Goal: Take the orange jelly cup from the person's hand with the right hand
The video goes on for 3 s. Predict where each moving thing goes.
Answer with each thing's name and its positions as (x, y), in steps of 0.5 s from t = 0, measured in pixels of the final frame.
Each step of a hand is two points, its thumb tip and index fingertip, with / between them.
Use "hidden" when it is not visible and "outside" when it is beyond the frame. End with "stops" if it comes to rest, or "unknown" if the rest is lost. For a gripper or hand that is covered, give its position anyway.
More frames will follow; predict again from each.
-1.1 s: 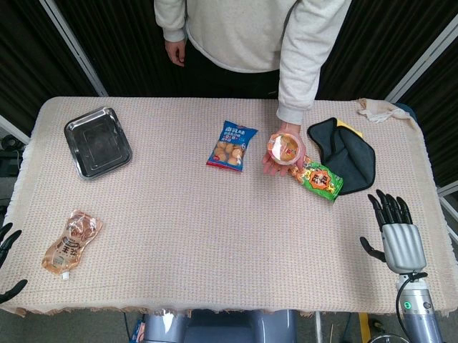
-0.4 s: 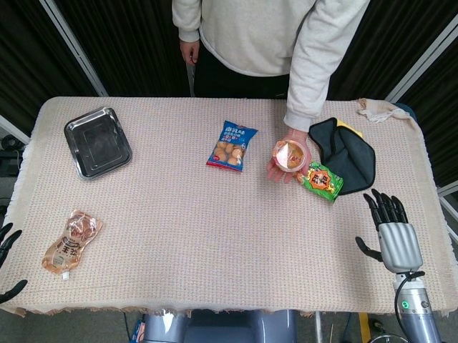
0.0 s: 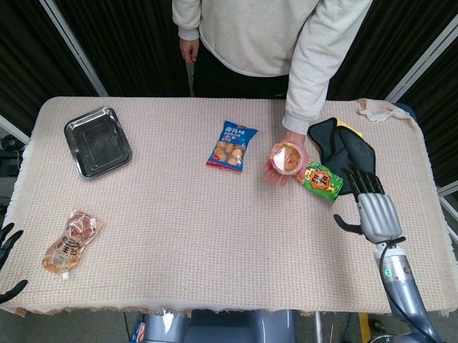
orange jelly cup: (287, 158) (286, 160) (284, 161) (282, 162) (280, 162) (287, 162) (317, 193)
right robot hand: (335, 216)/(343, 169) (303, 193)/(307, 146) (278, 190)/(278, 144) (275, 186)/(277, 146) (272, 179)/(276, 157) (278, 178)/(287, 171) (307, 209)/(316, 202)
human hand on the right: (300, 180)/(282, 185) (299, 182)/(280, 188) (298, 184)/(278, 189) (296, 183)/(276, 191) (295, 184)/(274, 194) (295, 183)/(270, 194) (297, 182)/(268, 191)

